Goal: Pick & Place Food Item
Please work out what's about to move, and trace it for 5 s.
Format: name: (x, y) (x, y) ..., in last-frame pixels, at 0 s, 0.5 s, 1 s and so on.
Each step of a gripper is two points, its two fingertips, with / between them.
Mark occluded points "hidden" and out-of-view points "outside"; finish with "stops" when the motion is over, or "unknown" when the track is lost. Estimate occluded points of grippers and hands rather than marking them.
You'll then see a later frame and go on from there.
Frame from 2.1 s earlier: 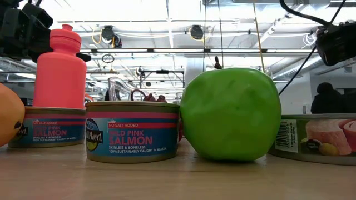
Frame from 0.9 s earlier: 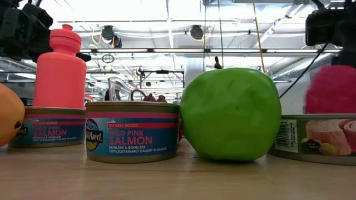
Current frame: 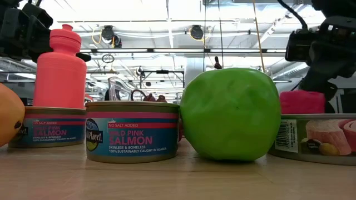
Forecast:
magenta toy fruit: (301, 111) (297, 111) (290, 110) (283, 110) (276, 109) (258, 79) (240, 48) hidden hidden hidden hidden
robot's right gripper: (302, 88)/(298, 105) (302, 87)/(290, 105) (293, 106)/(280, 115) (291, 119)/(277, 121) (289, 120)/(278, 121) (281, 81)/(271, 90) (243, 36)/(243, 48) (212, 45)/(215, 57) (194, 79)/(201, 87) (191, 95)/(199, 103) (191, 96)/(199, 104)

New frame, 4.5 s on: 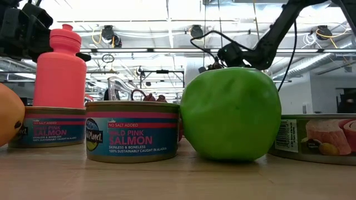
robot's right gripper: (191, 95)/(199, 103) (191, 96)/(199, 104) (190, 95)/(199, 103) (212, 56)/(217, 68) (297, 17)/(287, 47) outside outside outside (314, 48)/(304, 60) (221, 41)/(226, 45) (206, 81)/(212, 82)

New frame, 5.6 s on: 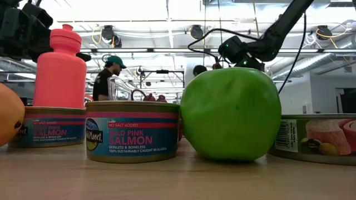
green-labelled tuna can: (324, 139) (324, 139) (324, 139) (324, 139) (324, 139) (324, 139) (324, 139) (324, 139) (324, 139) (325, 137) (313, 123)
robot's right gripper: (207, 102)/(214, 103) (207, 102)/(218, 104) (208, 84)/(219, 86) (238, 38)/(239, 52) (281, 44)/(265, 61) (280, 13)/(259, 35) (302, 88)/(284, 107) (298, 93)/(295, 108) (307, 105)/(303, 116) (314, 119)/(318, 122) (340, 130)/(353, 129)

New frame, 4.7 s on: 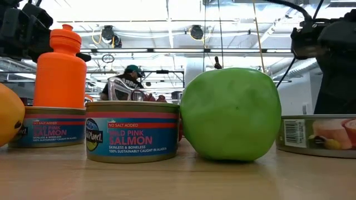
green-labelled tuna can: (325, 136) (304, 115) (274, 117) hidden hidden hidden hidden hidden (250, 71) (247, 38) (229, 23)
robot's left gripper: (93, 53)/(81, 37) (93, 53)/(81, 37) (93, 53)/(81, 37) (93, 53)/(81, 37) (93, 53)/(81, 37) (93, 53)/(81, 37) (93, 53)/(81, 37) (93, 53)/(81, 37) (94, 42)/(82, 16) (94, 24)/outside (139, 23)/outside
robot's right gripper: (321, 122)/(327, 124) (355, 139)/outside (318, 107)/(331, 105) (287, 114)/(303, 111) (272, 109)/(288, 109) (256, 109)/(273, 107) (249, 117)/(267, 117) (248, 115)/(254, 115) (242, 62)/(244, 66) (237, 34)/(237, 40) (217, 15)/(217, 23)

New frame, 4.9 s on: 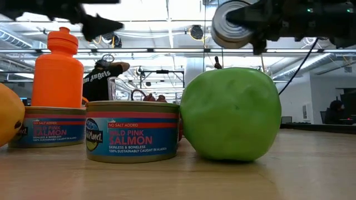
green-labelled tuna can: (234, 24) (212, 18) (203, 14) (203, 14) (178, 34) (162, 64) (167, 89) (171, 93) hidden hidden hidden
neon orange water bottle: (58, 83) (58, 83) (58, 83) (58, 83) (58, 83) (59, 83) (62, 84) (66, 86) hidden hidden hidden
green apple: (231, 114) (231, 114) (231, 114) (231, 114) (231, 114) (231, 114) (231, 114) (215, 110) (200, 107) stops
blue salmon can: (132, 132) (132, 132) (132, 132) (132, 132) (132, 132) (132, 132) (132, 132) (79, 136) (0, 142) stops
robot's left gripper: (127, 21)/outside (182, 26)/(187, 2) (195, 6)/outside (195, 5)/outside (180, 5)/outside (152, 60)/(152, 66) (166, 88)/(165, 95) (164, 86)/(166, 98) (165, 86)/(168, 98) (165, 72)/(169, 80) (165, 67)/(169, 73)
robot's right gripper: (224, 18)/(223, 26) (196, 5)/(196, 14) (195, 1)/(194, 10) outside/(194, 9) outside/(193, 21) outside/(195, 26) outside/(195, 28) (198, 3)/(195, 31) (197, 3)/(195, 31) (198, 7)/(196, 35) outside/(213, 19)

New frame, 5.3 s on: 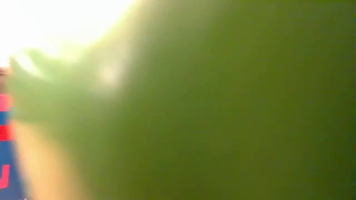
robot's left gripper: (166, 66)/(170, 72) (170, 30)/(167, 20) (158, 23)/(153, 8) (156, 27)/(151, 12) (155, 29)/(150, 14) (155, 29)/(150, 15) stops
robot's right gripper: (258, 19)/(253, 37) (278, 62)/(279, 74) (259, 84)/(266, 94) (234, 98)/(247, 93) (230, 100)/(245, 92) (231, 99)/(244, 96) (239, 66)/(245, 77) outside/(206, 36) outside/(181, 46) (191, 26)/(184, 43) (185, 40)/(185, 41)

